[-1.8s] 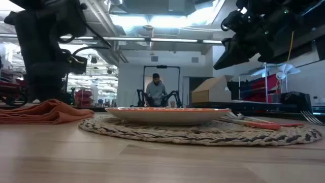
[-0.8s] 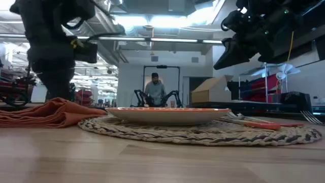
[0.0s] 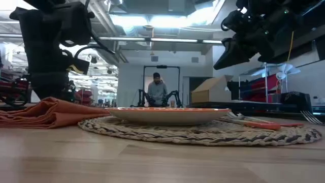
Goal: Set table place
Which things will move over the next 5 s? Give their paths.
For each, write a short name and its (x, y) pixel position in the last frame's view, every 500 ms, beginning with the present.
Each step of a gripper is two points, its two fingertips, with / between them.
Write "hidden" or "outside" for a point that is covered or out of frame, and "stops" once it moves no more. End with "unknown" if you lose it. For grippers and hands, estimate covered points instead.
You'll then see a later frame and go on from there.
left gripper: (51, 112)/(56, 111) (55, 112)/(60, 111) (70, 109)/(74, 108) (88, 103)/(91, 101) (82, 108)/(85, 107) (69, 113)/(73, 112) (63, 113)/(67, 112) (65, 112)/(69, 111) (78, 100)/(81, 99) (98, 70)/(101, 67) (95, 63)/(99, 59)
right gripper: (216, 70)/(213, 67) (216, 70)/(213, 67) (216, 70)/(213, 67) (216, 70)/(213, 67) (216, 70)/(213, 67) (216, 70)/(213, 67) (216, 70)/(213, 67) (216, 70)/(213, 67) (215, 67)/(213, 64) (237, 68)/(235, 66) outside

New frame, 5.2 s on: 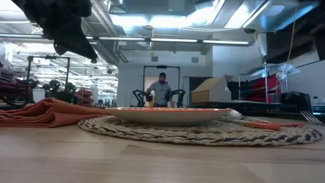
orange cup: hidden hidden hidden hidden hidden hidden (260, 62) (246, 75) (232, 87) (224, 95) (224, 95)
right gripper: outside outside outside outside outside outside (263, 51)/(259, 49) (249, 65)/(246, 63) (235, 79)/(232, 77) (228, 87)/(225, 86) (228, 87)/(225, 86)

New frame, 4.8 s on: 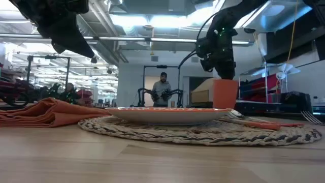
left gripper: (91, 58)/(94, 55) (91, 58)/(94, 55) (91, 58)/(94, 55) (91, 58)/(94, 55) (91, 58)/(94, 55) (91, 58)/(94, 55) (91, 58)/(94, 55) (92, 58)/(95, 55) (93, 56)/(97, 53) (93, 53)/(97, 49) (87, 48)/(91, 45)
right gripper: (229, 87)/(225, 86) (227, 87)/(224, 86) (227, 89)/(224, 88) (227, 91)/(224, 90) (226, 90)/(222, 88) (216, 80)/(214, 78) (216, 69)/(215, 67) (216, 59)/(215, 57) (216, 46)/(213, 45) (218, 41)/(215, 40) (221, 79)/(216, 78)

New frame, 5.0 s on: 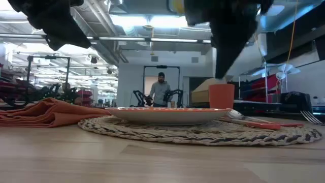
fork with orange handle: (320, 120) (320, 120) (320, 120) (315, 120) (310, 119) (298, 110) (256, 71) (202, 59) (145, 54) (103, 56) (97, 59)
left gripper: (87, 48)/(91, 45) (84, 46)/(87, 43) (83, 46)/(87, 43) (82, 46)/(86, 43) (81, 46)/(85, 42) (80, 45)/(83, 42) (77, 42)/(81, 38) (88, 35)/(92, 32) (103, 28)/(106, 24) (112, 21)/(115, 16) (100, 22)/(103, 19)
right gripper: (221, 79)/(216, 78) (261, 77)/(257, 75) outside outside outside (313, 110)/(310, 107) (254, 73)/(251, 68) (199, 58)/(195, 54) (144, 50)/(141, 46) (103, 55)/(101, 51) (98, 59)/(96, 55)

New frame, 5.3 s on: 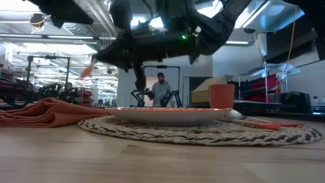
fork with orange handle: (95, 58) (56, 65) (57, 90) (59, 94) (60, 95) (61, 96) (61, 98) (62, 101) (65, 104) stops
knife with orange handle: (249, 124) (249, 124) (249, 124) (251, 124) (251, 124) (248, 123) (243, 123) stops
left gripper: (90, 24)/(93, 21) (77, 33)/(80, 30) (72, 36)/(75, 33) (72, 36)/(75, 33) (72, 36)/(75, 33) (72, 36)/(75, 33) (73, 36)/(76, 33) (73, 36)/(76, 33) (73, 36)/(76, 33) (70, 43)/(73, 39) (68, 56)/(71, 53)
right gripper: (96, 59)/(94, 55) (59, 64)/(56, 59) (64, 87)/(60, 82) (66, 89)/(61, 83) (64, 92)/(60, 81) (65, 93)/(60, 82) (64, 94)/(58, 81) (62, 95)/(54, 78) (64, 95)/(52, 78) (70, 96)/(65, 89) (103, 96)/(101, 93)

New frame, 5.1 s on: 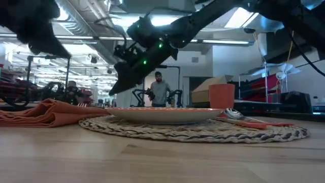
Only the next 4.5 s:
left gripper: (68, 58)/(71, 56) (66, 76)/(69, 73) (77, 82)/(80, 79) (84, 90)/(88, 88) (79, 106)/(85, 104) (80, 107)/(85, 105) (82, 106)/(86, 104) (86, 95)/(90, 92) (96, 68)/(99, 65) (101, 52)/(105, 49)
right gripper: (111, 96)/(109, 94) (137, 80)/(134, 78) (145, 72)/(141, 69) (153, 65)/(149, 61) (161, 62)/(158, 58) (162, 63)/(158, 59) (162, 63)/(158, 59) (174, 60)/(170, 56) (204, 52)/(200, 48) (221, 47)/(218, 44)

